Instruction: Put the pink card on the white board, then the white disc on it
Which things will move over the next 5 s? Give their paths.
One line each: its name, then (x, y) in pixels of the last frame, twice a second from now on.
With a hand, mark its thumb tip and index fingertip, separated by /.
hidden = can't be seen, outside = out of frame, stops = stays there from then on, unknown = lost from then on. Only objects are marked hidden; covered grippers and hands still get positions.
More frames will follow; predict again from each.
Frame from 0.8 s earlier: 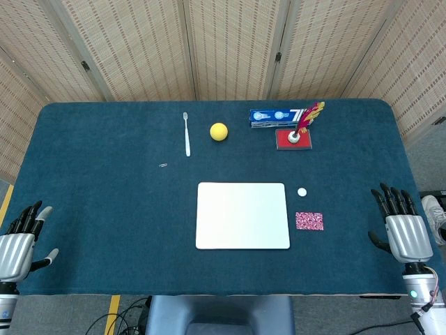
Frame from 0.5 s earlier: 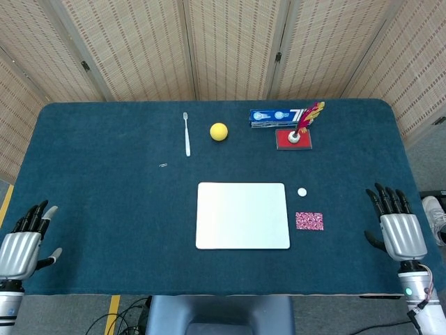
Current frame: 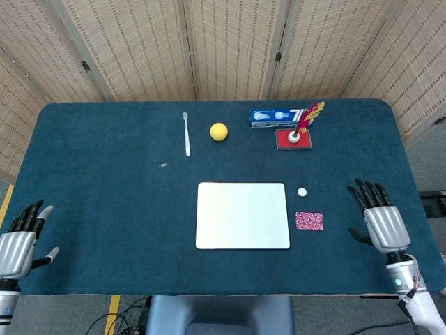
pink patterned card: (309, 221) (309, 221) (309, 221) (309, 221) (309, 221) (309, 221) (308, 220) (288, 214) (272, 210) (267, 210) (268, 210)
left robot hand: (57, 248)/(52, 207) (56, 247)/(49, 207) (57, 249)/(50, 208) (57, 250)/(51, 207) (55, 249)/(48, 206) (53, 248)/(45, 206) (50, 246)/(40, 203) (48, 244)/(38, 202) (45, 243)/(34, 201) stops
right robot hand: (350, 229)/(348, 188) (336, 225)/(330, 191) (324, 228)/(318, 198) (318, 231)/(312, 204) (315, 231)/(311, 206) (314, 231)/(310, 208) (313, 230)/(309, 208) (293, 221)/(290, 203) (279, 217)/(274, 199) (280, 216)/(271, 191) (296, 209)/(287, 180)

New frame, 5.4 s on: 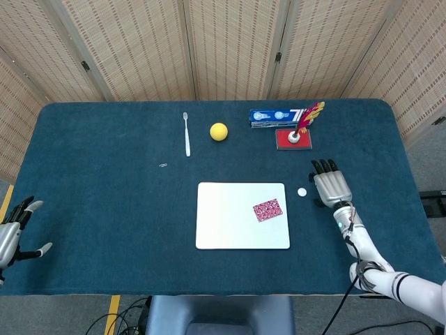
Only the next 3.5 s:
small white disc: (302, 192) (302, 192) (302, 192) (299, 193) (288, 197) (271, 205) stops
left robot hand: (51, 244)/(42, 202) (50, 243)/(40, 201) (48, 242)/(38, 200) (49, 241)/(39, 199) (50, 241)/(40, 199) (45, 241)/(34, 199) (41, 241)/(30, 199) (42, 241)/(30, 199)
right robot hand: (315, 200)/(310, 179) (309, 200)/(304, 182) (304, 199)/(301, 185) (300, 199)/(296, 187) (289, 203)/(285, 190) (273, 211)/(267, 198) (274, 212)/(267, 197) (282, 208)/(272, 184)

